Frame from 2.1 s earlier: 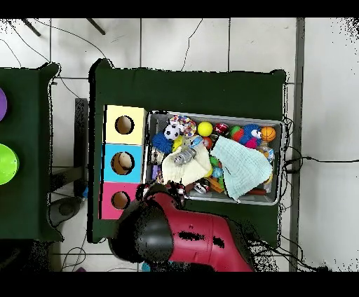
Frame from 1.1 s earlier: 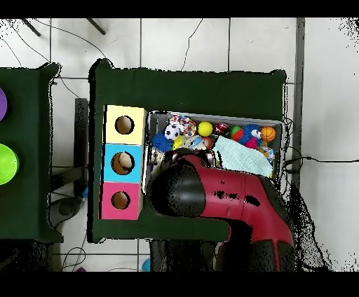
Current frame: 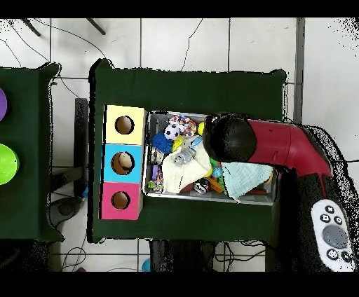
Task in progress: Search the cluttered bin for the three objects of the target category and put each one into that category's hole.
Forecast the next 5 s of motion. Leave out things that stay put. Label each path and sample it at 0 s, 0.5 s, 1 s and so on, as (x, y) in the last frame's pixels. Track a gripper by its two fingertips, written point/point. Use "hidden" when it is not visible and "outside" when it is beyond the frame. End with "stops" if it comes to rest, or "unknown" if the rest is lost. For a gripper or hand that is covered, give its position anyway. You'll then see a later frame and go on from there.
gripper: (222, 118)/(235, 117) (219, 106)/(232, 106) (208, 103)/(220, 103) (206, 117)/(217, 116) (203, 129)/(214, 128) (201, 131)/(212, 130) (201, 134)/(212, 134) (196, 142)/(206, 141) (197, 144)/(206, 144) stops

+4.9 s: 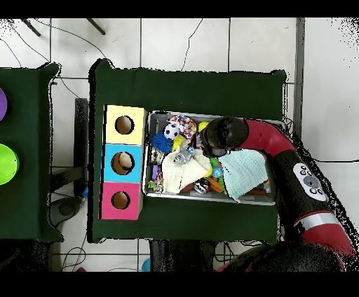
gripper: (194, 144)/(204, 143) (201, 144)/(201, 144) (201, 144)/(201, 144) (200, 143)/(200, 143) (205, 150)/(205, 150) (214, 153)/(214, 153) (205, 149)/(205, 149) (192, 148)/(192, 148) (189, 152)/(189, 152) (195, 153)/(195, 153) (197, 151)/(197, 151)

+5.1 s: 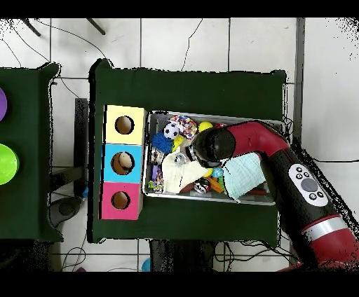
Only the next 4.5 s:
gripper: (197, 150)/(197, 150) (194, 151)/(200, 148) (192, 147)/(201, 143) (192, 140)/(201, 136) (192, 136)/(202, 132) (193, 141)/(203, 136) (195, 147)/(205, 142) (196, 150)/(205, 146) (201, 148)/(205, 146) (203, 147)/(206, 146)

